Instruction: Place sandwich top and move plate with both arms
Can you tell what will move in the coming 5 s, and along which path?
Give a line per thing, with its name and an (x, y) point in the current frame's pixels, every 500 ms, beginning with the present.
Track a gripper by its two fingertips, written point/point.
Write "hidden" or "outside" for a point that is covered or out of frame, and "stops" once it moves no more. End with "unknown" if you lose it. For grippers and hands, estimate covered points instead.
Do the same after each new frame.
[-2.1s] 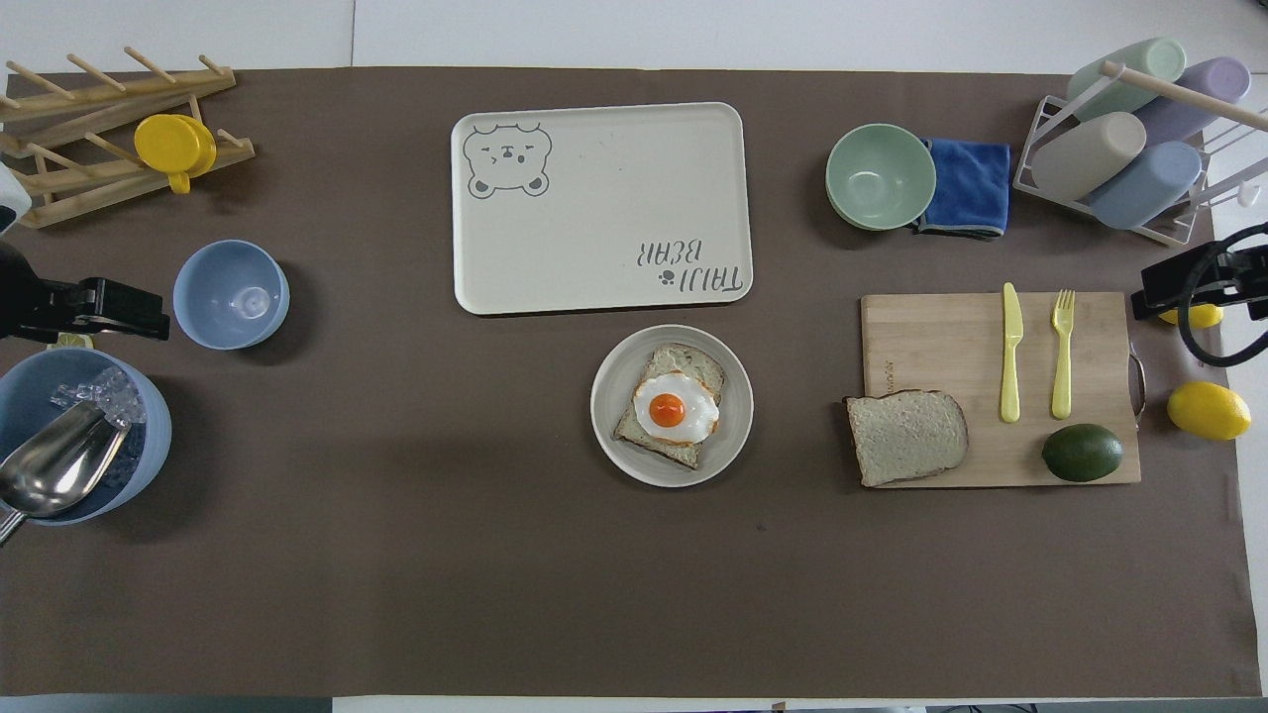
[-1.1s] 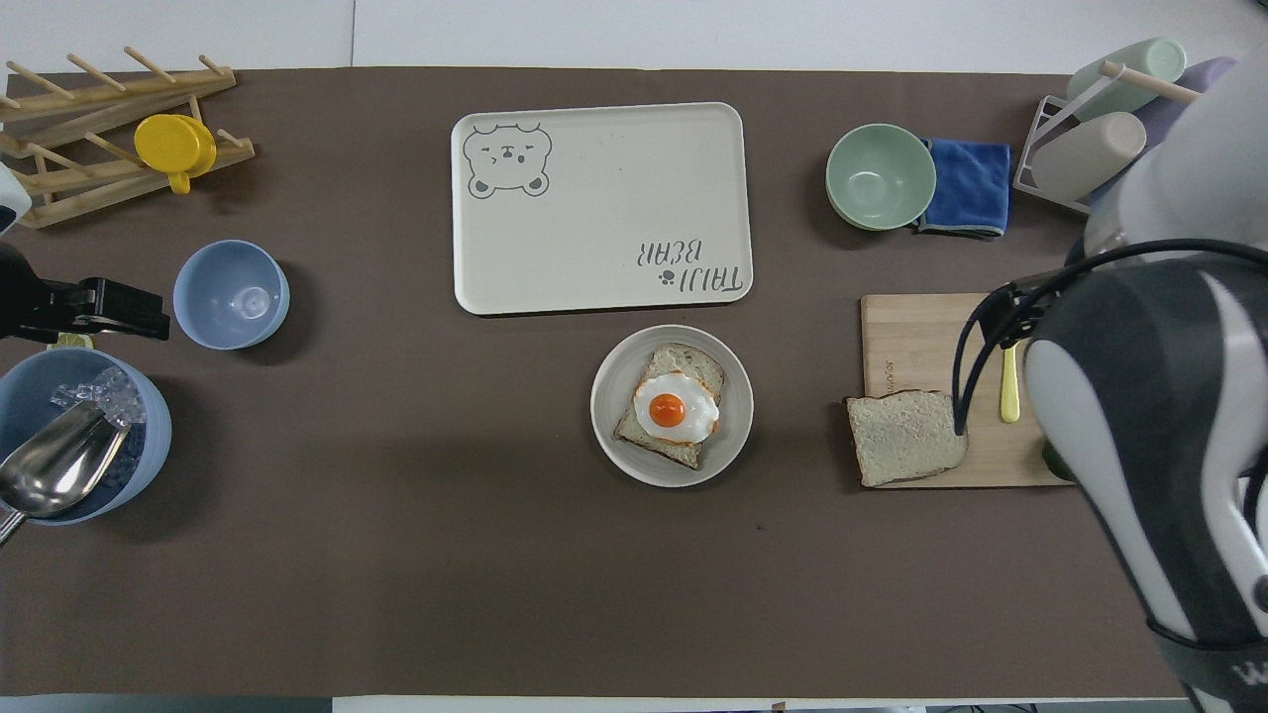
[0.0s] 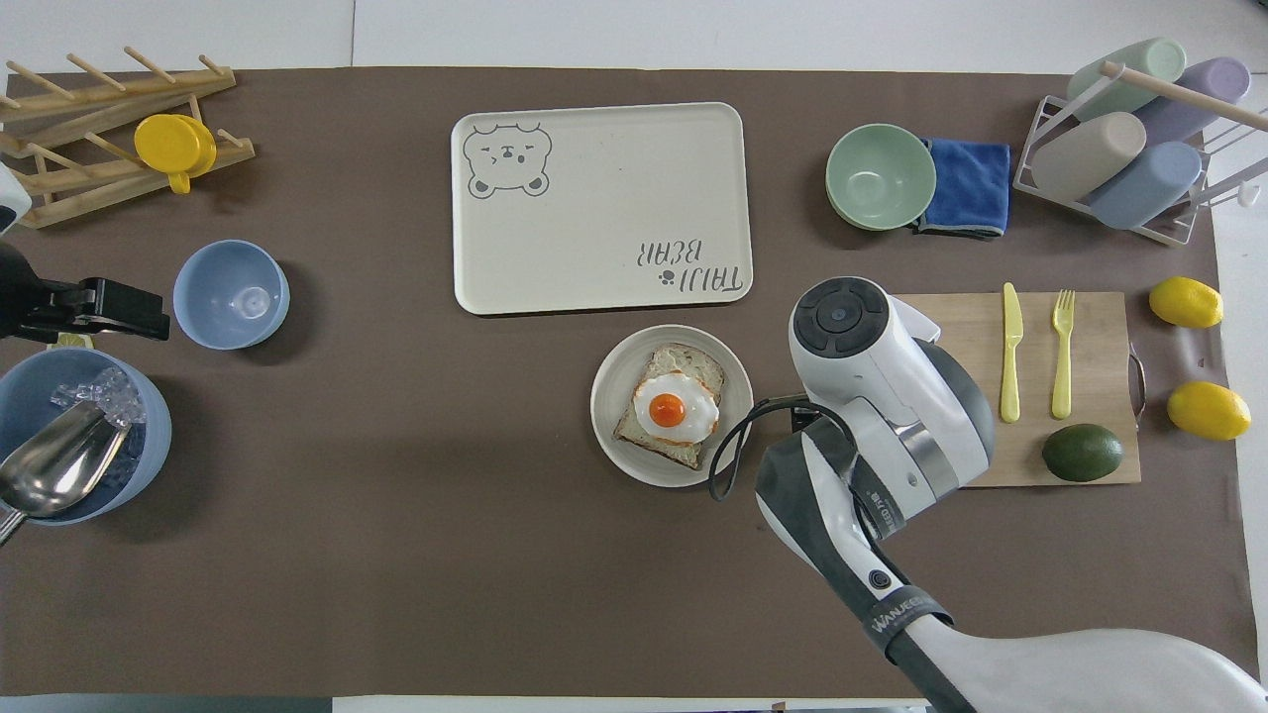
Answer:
robot's right gripper: (900, 419)/(824, 426) (899, 446)/(826, 452) (911, 446)/(839, 455) (907, 446)/(862, 453) (887, 435)/(874, 437) (754, 419)/(754, 419) (747, 419)/(747, 419) (757, 417)/(757, 417) (746, 421)/(746, 421) (745, 420)/(743, 420) (734, 410)/(681, 420)

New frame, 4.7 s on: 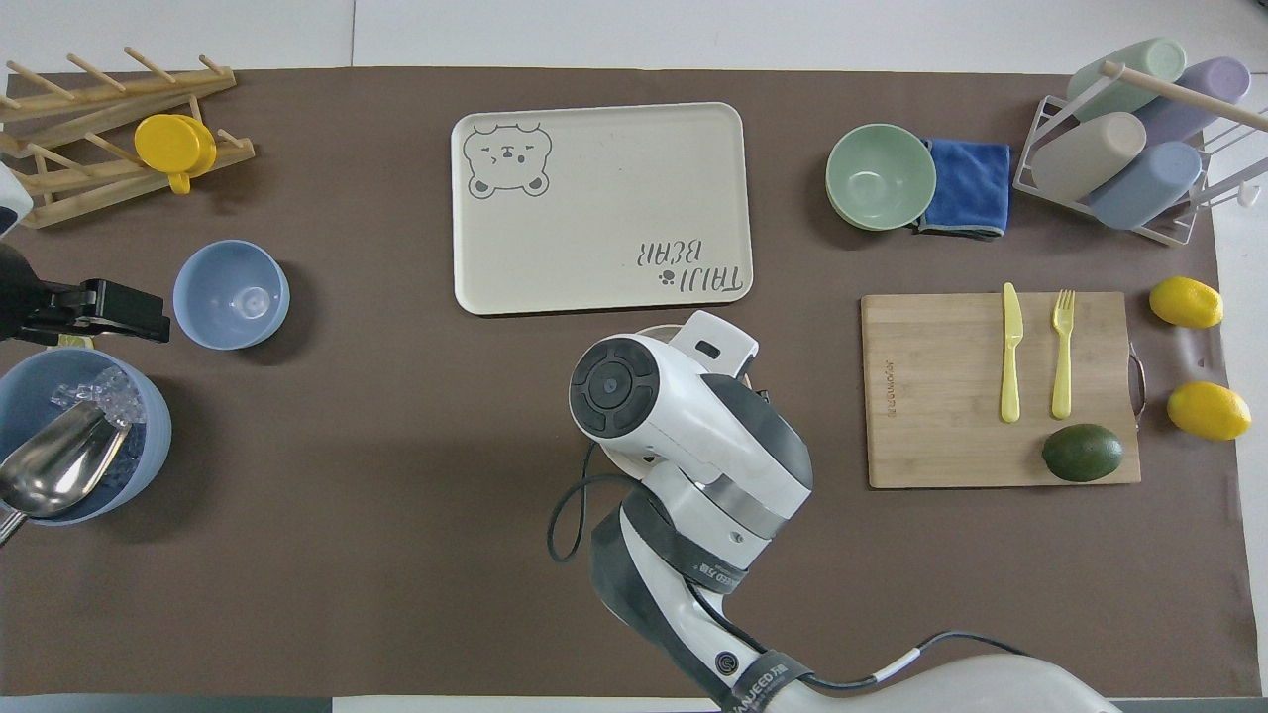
plain bread slice: hidden hidden (691, 402) (691, 402) (691, 402) (691, 402) (691, 402) (691, 402) (691, 402) (691, 404) (667, 351)
round white plate: (672, 406) (672, 406) (672, 406) (672, 406) (672, 406) (672, 406) (672, 406) (672, 406) (672, 406) (672, 408) (647, 357)
bread slice with egg topping: hidden (670, 406) (670, 406) (670, 406) (670, 406) (670, 406) (670, 406) (670, 406) (670, 406) (670, 408) (645, 359)
robot's left gripper: (156, 327)/(50, 331) (155, 327)/(49, 331) (155, 327)/(49, 332) (213, 323)/(118, 334) (419, 332)/(342, 347) (570, 368)/(502, 376) (610, 399)/(547, 404) (616, 407)/(575, 411) (605, 412)/(586, 414) (598, 412)/(596, 412) (576, 384)/(574, 384)
robot's right gripper: (736, 418)/(712, 424) (714, 406)/(656, 413) (732, 358)/(653, 354) (908, 334)/(816, 325) (1138, 375)/(1036, 365) (1150, 377)/(1046, 370) (1213, 375)/(1109, 364) (1220, 348)/(1117, 340) (1241, 347)/(1137, 342) stops

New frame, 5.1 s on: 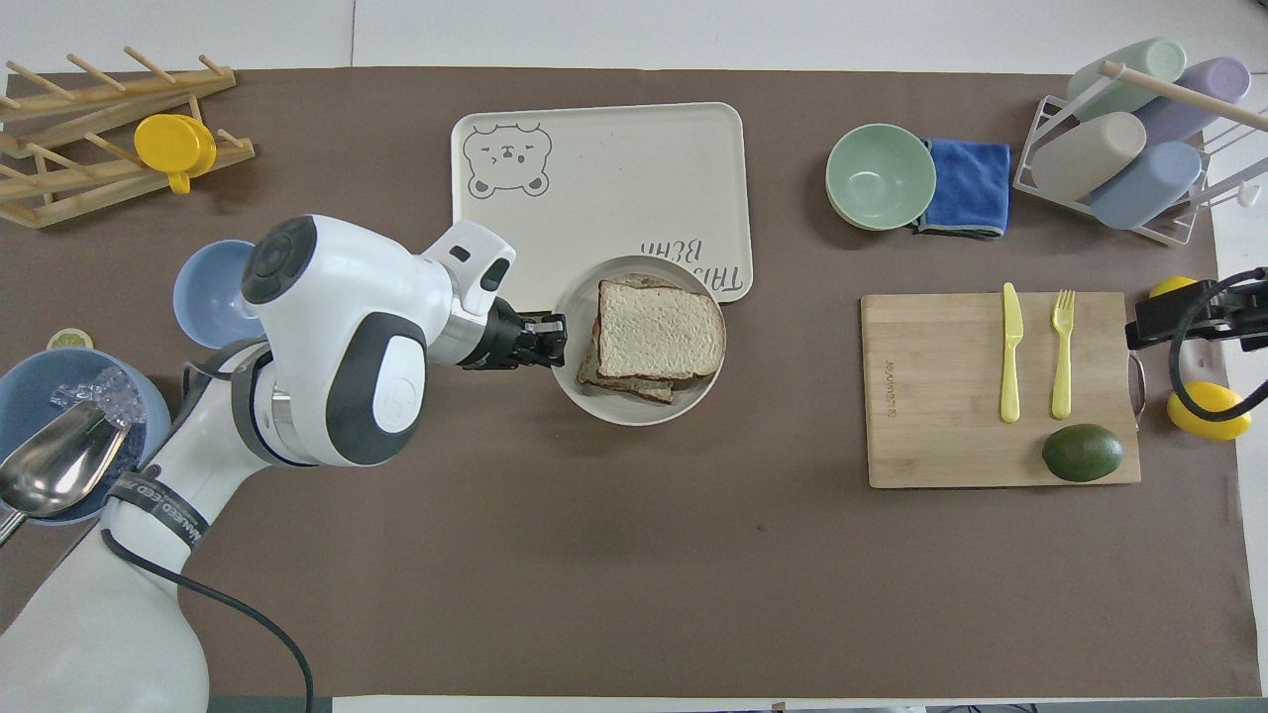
plain bread slice: (658, 331) (609, 204) (585, 178) (590, 188) stops
round white plate: (638, 339) (591, 216) (571, 190) (577, 200) stops
bread slice with egg topping: (636, 341) (591, 220) (571, 193) stops
robot's left gripper: (555, 347)/(553, 348) (516, 242)/(514, 244) (502, 219)/(500, 220) (515, 223)/(496, 235) (436, 180)/(375, 216) (281, 207)/(197, 239) (144, 284)/(38, 308) (183, 355)/(83, 368) (168, 330)/(65, 344) stops
robot's right gripper: (1242, 337)/(1135, 336) (1240, 338)/(1132, 337) (1240, 338)/(1133, 337) (1240, 338)/(1133, 337) (1243, 338)/(1136, 337) (1243, 338)/(1136, 337) (1243, 338)/(1136, 337) (1243, 338)/(1136, 337) outside/(1170, 337) stops

